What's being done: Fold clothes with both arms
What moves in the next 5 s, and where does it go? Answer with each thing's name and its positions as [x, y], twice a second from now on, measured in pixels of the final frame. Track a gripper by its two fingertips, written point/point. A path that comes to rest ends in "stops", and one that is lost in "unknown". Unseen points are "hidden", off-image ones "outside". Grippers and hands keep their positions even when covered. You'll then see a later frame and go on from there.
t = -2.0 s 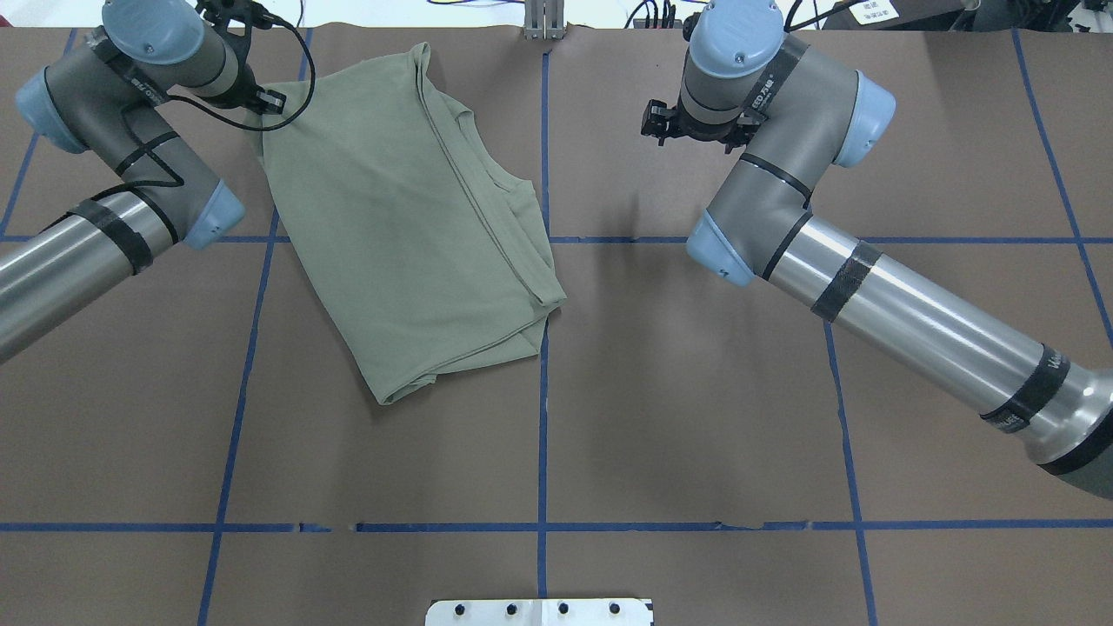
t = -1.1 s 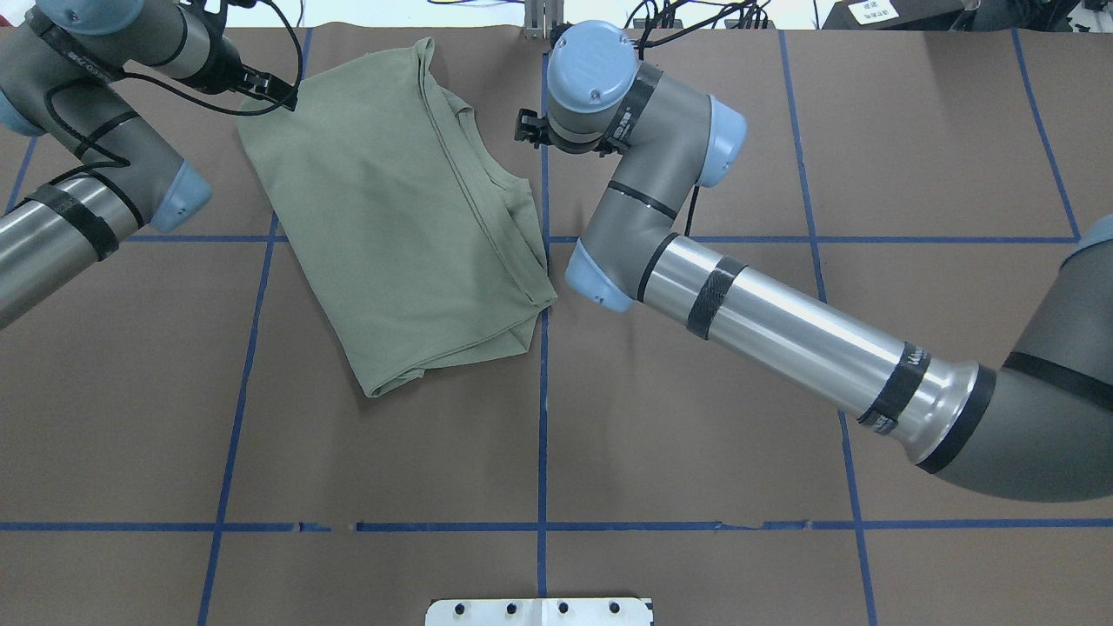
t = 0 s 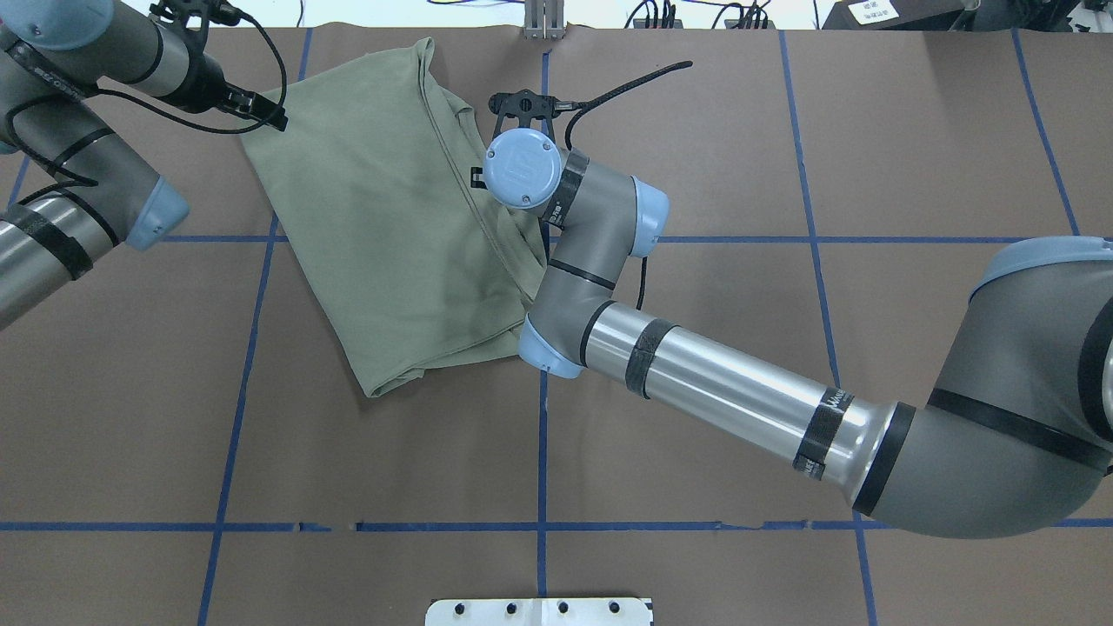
olive green shirt: [395, 221] [395, 221] [395, 221] [425, 233] [479, 254] [532, 275] [544, 282] stops
robot's right gripper: [502, 182]/[540, 184] [514, 184]/[532, 185] [522, 184]/[524, 184] [519, 182]/[520, 182] [583, 215]/[585, 215] [664, 295]/[666, 295] [678, 326]/[684, 326] [639, 312]/[691, 312] [595, 355]/[665, 351] [576, 398]/[642, 384] [596, 422]/[659, 404]

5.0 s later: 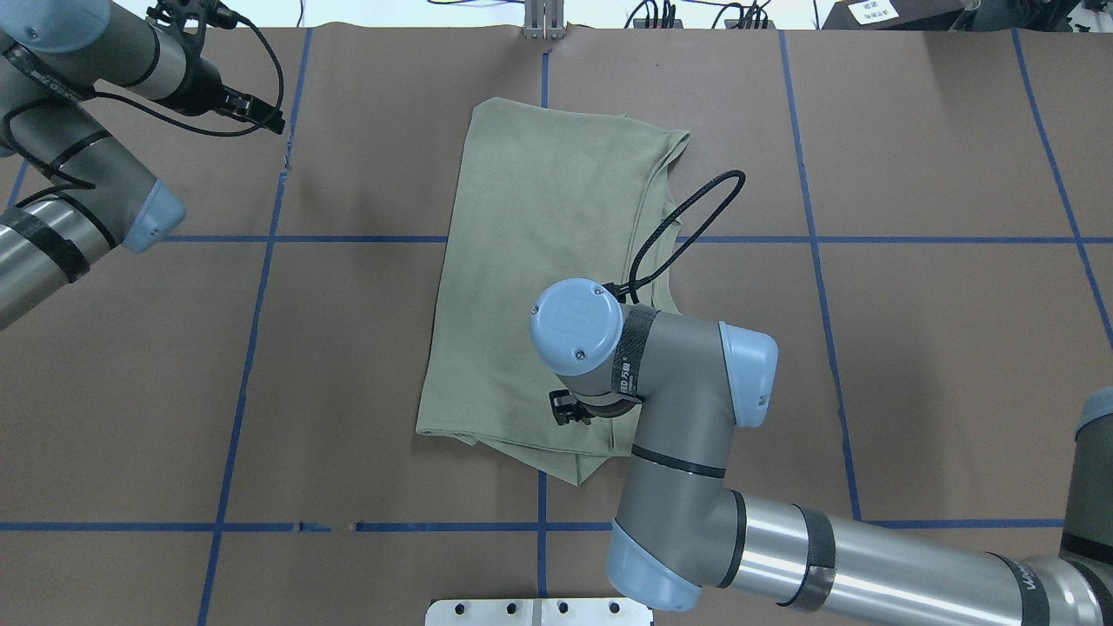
olive green shirt: [548, 287] [552, 287] [571, 285] stops
robot's right gripper: [596, 423]/[660, 404] [615, 431]/[677, 412] [682, 408]/[744, 383] [724, 406]/[789, 382] [693, 385]/[762, 365] [622, 335]/[686, 318] [637, 332]/[698, 312] [698, 318]/[758, 294] [733, 285]/[794, 259] [655, 300]/[714, 278] [618, 351]/[665, 331]

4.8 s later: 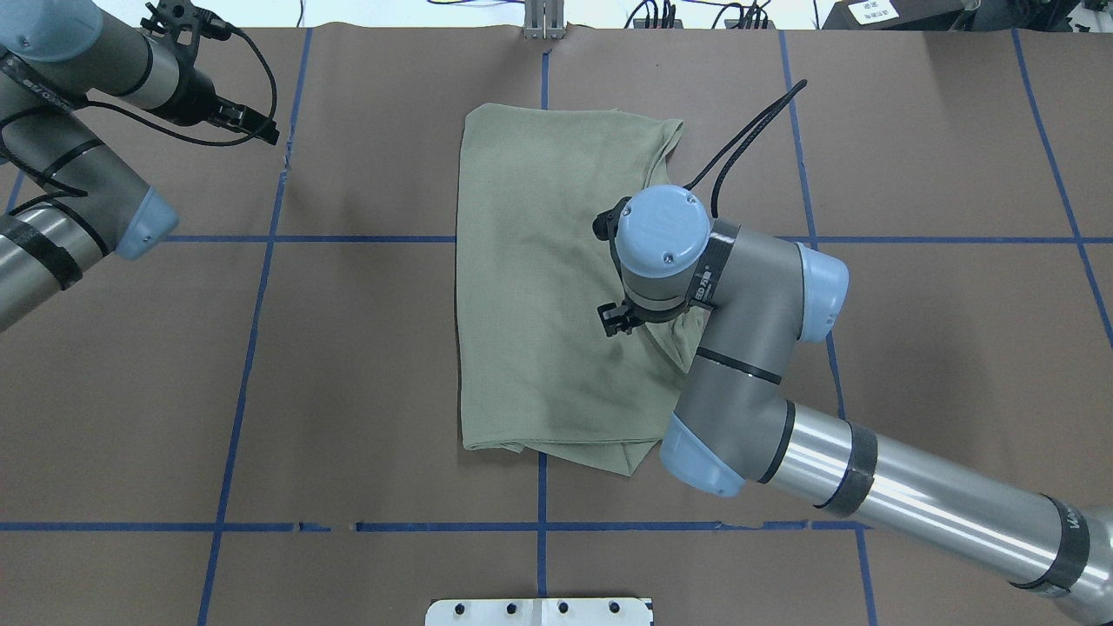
robot's right gripper: [627, 327]/[682, 306] [621, 359]/[663, 341] [644, 343]/[674, 329] [653, 333]/[671, 324] [660, 322]/[674, 315] [659, 324]/[674, 317] [663, 328]/[669, 325] [690, 307]/[690, 307] [728, 309]/[728, 308] [727, 300]/[747, 292] [652, 235]/[714, 218]

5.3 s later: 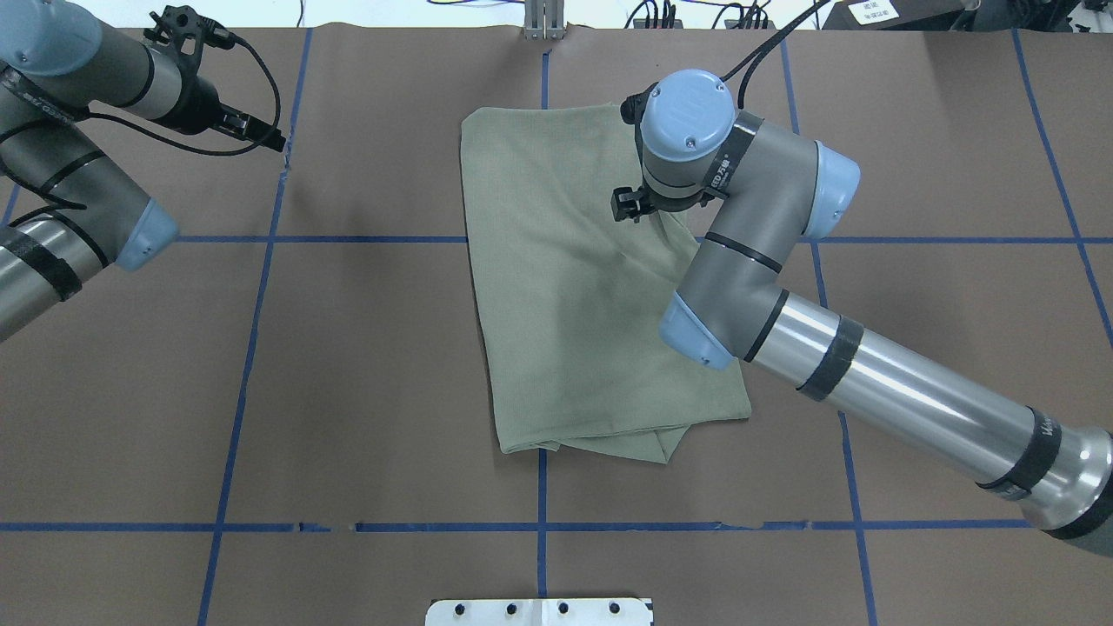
robot's left gripper: [231, 125]/[281, 145] [231, 125]/[281, 145] [232, 124]/[282, 144] [233, 124]/[283, 144] [233, 124]/[283, 144] [233, 125]/[283, 144] [234, 124]/[284, 144] [256, 131]/[307, 143] [333, 249]/[386, 241] [431, 378]/[482, 353] [471, 425]/[520, 393]
robot's right gripper: [635, 210]/[695, 195] [667, 205]/[725, 185] [719, 215]/[775, 190] [677, 192]/[735, 171] [643, 203]/[701, 185] [657, 214]/[713, 194] [719, 213]/[772, 185] [732, 200]/[788, 176] [724, 213]/[783, 207] [720, 225]/[778, 238] [713, 231]/[770, 246]

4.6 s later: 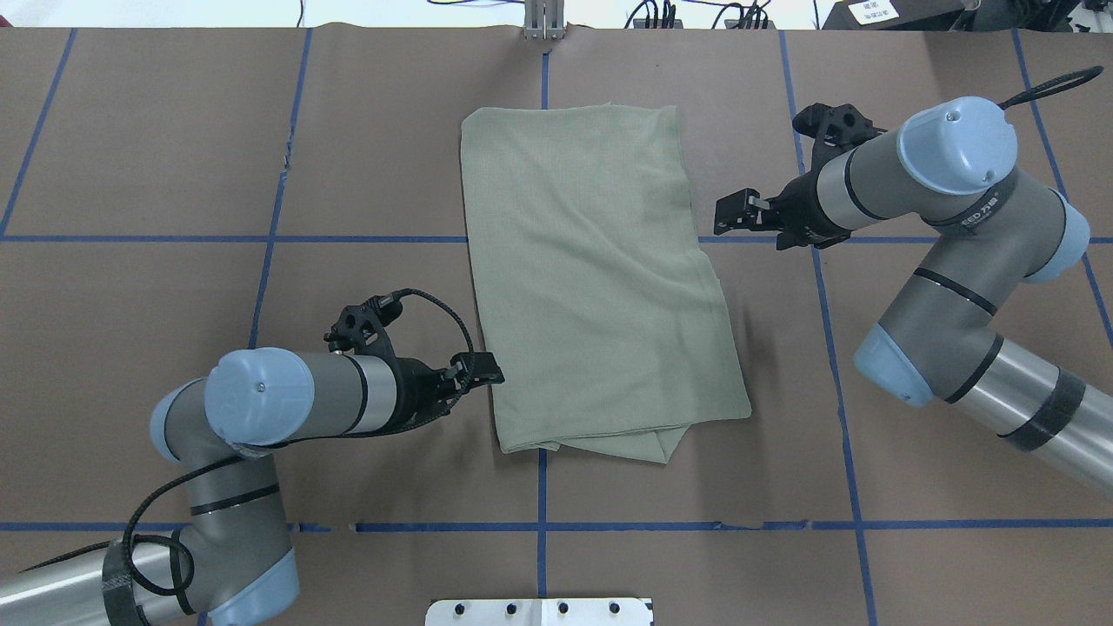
robot's left gripper: [445, 397]/[495, 370] [474, 429]/[523, 398] [489, 441]/[531, 412] [500, 437]/[533, 415] [501, 437]/[530, 417] [518, 434]/[523, 431] [522, 439]/[523, 438] [532, 436]/[534, 435] stops
robot's right gripper: [717, 228]/[774, 242] [713, 231]/[770, 246] [712, 234]/[769, 248] [714, 235]/[770, 249] [715, 236]/[771, 250] [713, 238]/[770, 254] [707, 259]/[760, 294] [696, 322]/[740, 366] [690, 356]/[733, 398] [687, 376]/[731, 418] [684, 385]/[728, 428]

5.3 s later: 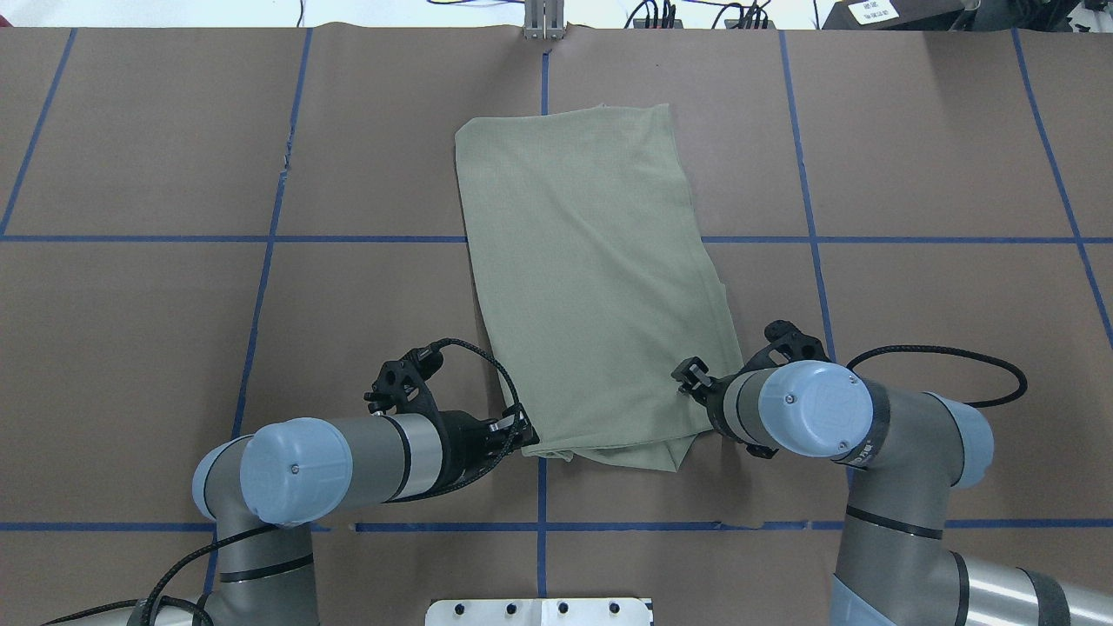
olive green shirt: [593, 287] [593, 287] [590, 291] [590, 321] [582, 358] [579, 335] [578, 319] stops
robot's left gripper: [531, 436]/[533, 435] [531, 436]/[533, 435] [535, 438]/[537, 437] [511, 442]/[513, 441] [477, 462]/[479, 461] [476, 349]/[478, 348] [462, 264]/[464, 263] [454, 245]/[456, 245] [465, 243]/[467, 242] [462, 245]/[471, 243] [429, 239]/[480, 231]
robot's right gripper: [683, 387]/[725, 428] [684, 393]/[709, 419] [690, 403]/[692, 405] [695, 416]/[698, 419] [686, 443]/[688, 446] [653, 369]/[655, 372] [646, 302]/[648, 304] [647, 275]/[649, 277] [631, 266]/[633, 268] [640, 265]/[643, 267] [614, 238]/[655, 262]

